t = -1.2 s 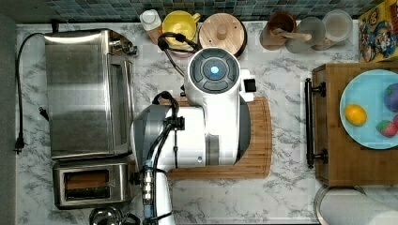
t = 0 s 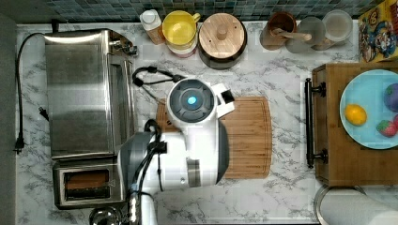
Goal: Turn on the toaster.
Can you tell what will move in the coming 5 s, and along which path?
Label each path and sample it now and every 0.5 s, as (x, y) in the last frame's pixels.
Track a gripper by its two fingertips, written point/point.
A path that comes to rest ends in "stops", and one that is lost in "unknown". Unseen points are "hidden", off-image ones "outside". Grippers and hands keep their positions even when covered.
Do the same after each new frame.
gripper: (194, 123)/(188, 121) (173, 143)/(167, 142) (161, 165)/(156, 165) (144, 174)/(138, 175) (135, 183)/(130, 184) (140, 184)/(134, 185) (140, 181)/(135, 182) (144, 178)/(138, 178) (146, 175)/(140, 176) stops

